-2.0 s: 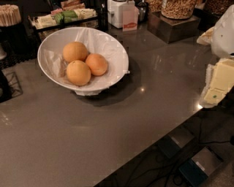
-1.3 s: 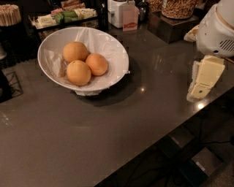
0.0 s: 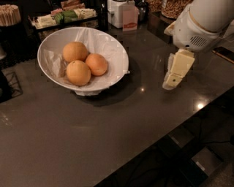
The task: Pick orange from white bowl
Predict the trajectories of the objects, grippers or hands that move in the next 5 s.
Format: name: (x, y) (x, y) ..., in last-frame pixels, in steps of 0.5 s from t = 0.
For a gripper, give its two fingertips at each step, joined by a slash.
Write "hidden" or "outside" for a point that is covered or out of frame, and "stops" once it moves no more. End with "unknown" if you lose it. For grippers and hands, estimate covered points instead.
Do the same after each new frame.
robot gripper: (166, 88)/(165, 33) (150, 80)/(153, 30) (142, 76)/(143, 27) (130, 70)/(128, 20) (118, 60)/(112, 8) (115, 63)/(107, 12) (113, 66)/(103, 19) (111, 70)/(99, 26) (109, 71)/(97, 29) (107, 75)/(96, 34) (105, 76)/(94, 39)

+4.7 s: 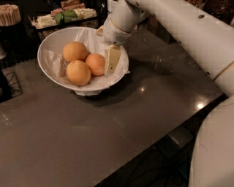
robot gripper: (107, 75)/(97, 34) (104, 77)/(93, 41) (103, 78)/(93, 43) (101, 77)/(93, 48) (101, 78)/(93, 51) (101, 80)/(93, 53) (101, 81)/(93, 54) (98, 80)/(91, 54) (97, 78)/(92, 54) (96, 76)/(92, 54) (96, 76)/(92, 54)

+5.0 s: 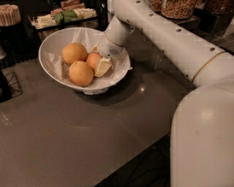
reddish orange: (96, 63) (97, 63) (97, 62) (97, 62) (96, 63) (96, 64) (96, 65) (95, 63) (91, 57) (84, 46) (79, 36)
yellowish orange: (81, 74) (81, 74) (82, 74) (82, 75) (81, 76) (79, 77) (79, 77) (79, 78) (82, 78) (86, 78) (88, 78)
yellowish orange: (75, 54) (75, 55) (75, 56) (75, 58) (74, 59) (74, 60) (75, 62) (78, 63) (82, 64) (88, 65) (91, 65)
white paper-lined bowl: (84, 60) (85, 60) (84, 60) (83, 60) (82, 61) (80, 61) stops
robot gripper: (96, 76)/(92, 54) (97, 76)/(92, 54) (97, 76)/(92, 54) (97, 76)/(92, 53) (96, 76)/(92, 54) (96, 77)/(92, 55) (96, 78)/(92, 55) (95, 77)/(90, 53) (92, 73)/(85, 45) (86, 65)/(75, 31) (82, 59)/(68, 20)

